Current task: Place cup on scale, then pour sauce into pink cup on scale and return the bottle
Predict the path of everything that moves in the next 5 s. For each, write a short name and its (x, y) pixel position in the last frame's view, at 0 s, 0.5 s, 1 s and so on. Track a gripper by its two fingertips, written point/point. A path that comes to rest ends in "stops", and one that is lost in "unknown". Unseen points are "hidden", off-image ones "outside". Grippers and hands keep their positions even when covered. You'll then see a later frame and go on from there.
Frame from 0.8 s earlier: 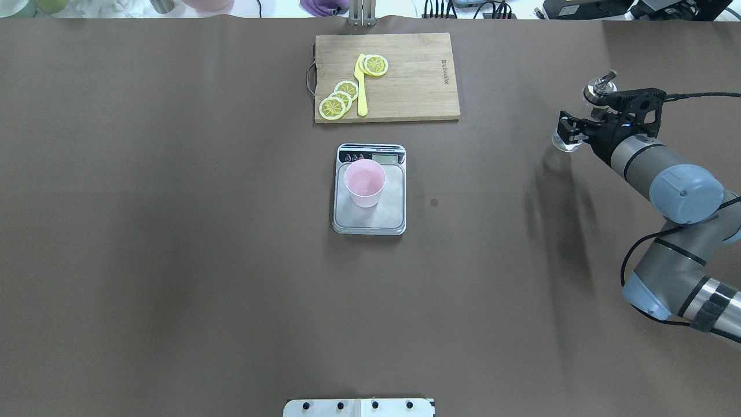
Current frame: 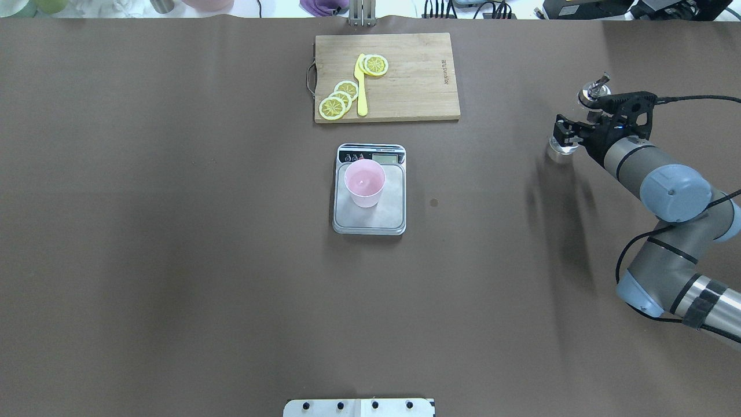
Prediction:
robot's right gripper: (558, 118)/(586, 115) (555, 119)/(583, 115) (553, 119)/(581, 115) (552, 120)/(581, 116) (552, 120)/(582, 116) (547, 123)/(587, 118) (555, 130)/(595, 124) (574, 144)/(616, 139) (611, 152)/(659, 145) (668, 97)/(718, 91) (718, 61)/outside

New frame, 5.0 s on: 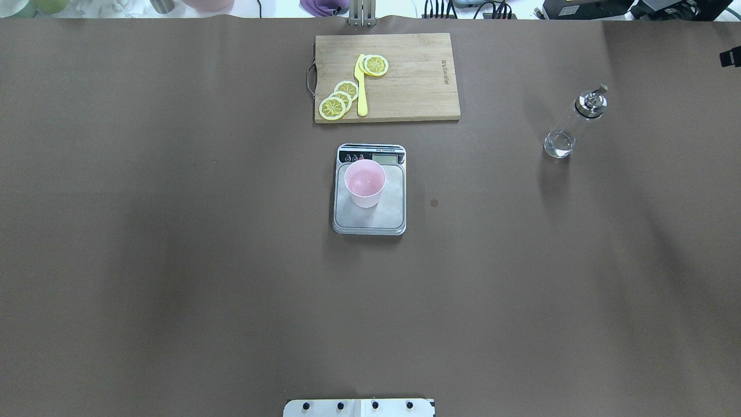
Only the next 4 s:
robot's right gripper: (723, 61)/outside outside outside outside outside outside outside outside outside

